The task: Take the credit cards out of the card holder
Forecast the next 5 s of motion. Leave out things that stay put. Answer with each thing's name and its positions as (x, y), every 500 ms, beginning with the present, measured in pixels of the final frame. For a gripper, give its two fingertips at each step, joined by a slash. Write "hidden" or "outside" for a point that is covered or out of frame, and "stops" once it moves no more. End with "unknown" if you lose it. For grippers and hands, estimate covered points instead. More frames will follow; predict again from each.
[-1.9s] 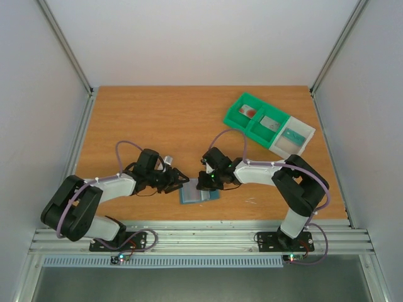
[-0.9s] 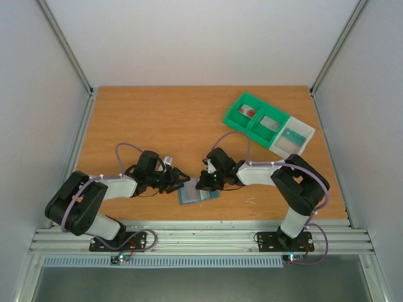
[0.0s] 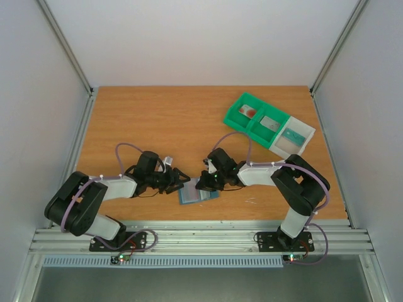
robot's left gripper: (183, 186)/(189, 180) (184, 186)/(190, 181) (184, 186)/(189, 181) (189, 185)/(193, 180) (198, 183)/(202, 180) (203, 182)/(207, 178) (199, 181)/(205, 178) (187, 185)/(193, 181) (185, 186)/(190, 182) stops
robot's right gripper: (196, 188)/(197, 187) (199, 188)/(199, 188) (199, 188)/(199, 188) (199, 188)/(199, 188) (202, 186)/(206, 185) (211, 183)/(215, 181) (209, 182)/(214, 181) (199, 184)/(203, 182) (197, 187)/(200, 187) (197, 189)/(198, 189) (198, 189)/(198, 189)

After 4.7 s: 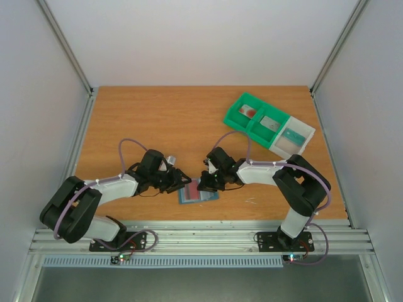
white card with red circles: (191, 190) (192, 189) (193, 189) (193, 189) (196, 189) (201, 188) (203, 187) (206, 187) stops
robot's left gripper: (184, 185)/(190, 181) (183, 187)/(190, 182) (183, 186)/(191, 181) (185, 186)/(192, 182) (191, 185)/(197, 182) (196, 184)/(202, 181) (199, 183)/(205, 180) (199, 181)/(205, 178) (194, 185)/(201, 182) (192, 189)/(198, 186) (191, 187)/(197, 184)
robot's right gripper: (198, 189)/(198, 189) (198, 189)/(198, 189) (198, 189)/(198, 189) (198, 189)/(198, 189) (199, 189)/(201, 188) (206, 182)/(208, 181) (212, 180)/(215, 178) (213, 180)/(216, 179) (207, 182)/(210, 181) (211, 188)/(214, 187) (213, 188)/(216, 187)

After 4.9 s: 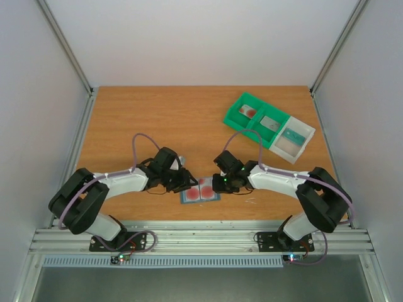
white card with red circles: (207, 189) (207, 189) (207, 189) (205, 189) (203, 189) (203, 189) (202, 189) (201, 189) (201, 189) (197, 189) (191, 188)
robot's left gripper: (190, 187)/(197, 184) (192, 186)/(198, 183) (192, 186)/(198, 183) (195, 186)/(200, 183) (195, 187)/(201, 184) (194, 187)/(199, 184) (192, 188)/(198, 185) (194, 189)/(198, 186) (195, 189)/(195, 189) (193, 187)/(193, 187) (186, 187)/(186, 187)

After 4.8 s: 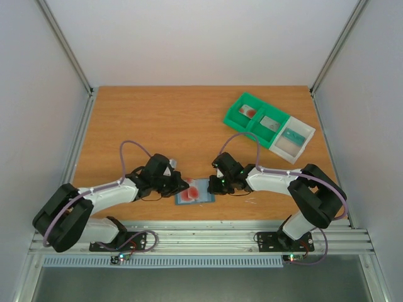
white card with red circles: (192, 189) (189, 186) (190, 173) (193, 166) (197, 161) (198, 167) (198, 175) (197, 178) (194, 166) (193, 162) (193, 159)
robot's left gripper: (188, 187)/(188, 187) (184, 184)/(184, 184) (184, 171)/(184, 171) (186, 166)/(186, 166) (188, 172)/(192, 168) (183, 170)/(188, 170) (187, 173)/(188, 173) (189, 171)/(189, 171) (183, 161)/(183, 161) (180, 156)/(180, 156) (180, 157)/(180, 157)
robot's right gripper: (208, 190)/(208, 190) (207, 186)/(210, 185) (197, 181)/(207, 179) (194, 174)/(197, 174) (200, 170)/(200, 170) (202, 179)/(202, 179) (205, 186)/(205, 186) (204, 184)/(205, 179) (200, 173)/(201, 172) (200, 166)/(200, 166) (202, 165)/(202, 165)

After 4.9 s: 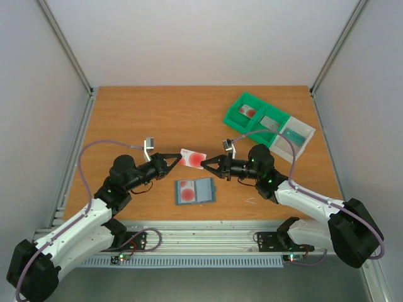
white card with red circles: (193, 159) (194, 160) (200, 148) (224, 128) (240, 116) (245, 112) stops
robot's left gripper: (180, 156)/(180, 156) (176, 160)/(180, 155) (165, 165)/(178, 159) (163, 175)/(180, 170) (163, 181)/(181, 176) (167, 184)/(185, 180) (170, 185)/(188, 180) (174, 183)/(191, 178) (179, 181)/(195, 176) stops
robot's right gripper: (202, 165)/(202, 165) (203, 166)/(203, 166) (207, 153)/(207, 153) (227, 131)/(227, 131) (239, 118)/(239, 118) (249, 111)/(249, 111) (249, 106)/(249, 106) (248, 102)/(248, 102) (250, 101)/(251, 101) (249, 103)/(250, 103) (241, 100)/(244, 101)

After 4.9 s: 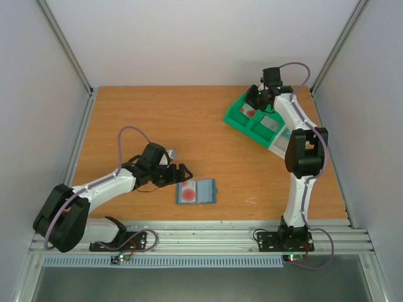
robot's left gripper: (176, 180)/(191, 177) (177, 187)/(191, 183) (183, 188)/(193, 184) (185, 189)/(192, 185) (180, 193)/(185, 191) (182, 195)/(185, 193) (183, 190)/(186, 188) (184, 191)/(185, 191) stops
robot's right gripper: (243, 99)/(245, 100) (230, 113)/(235, 113) (224, 140)/(228, 140) (216, 165)/(220, 164) (201, 178)/(205, 178) (198, 184)/(200, 183) (197, 189)/(200, 188) stops

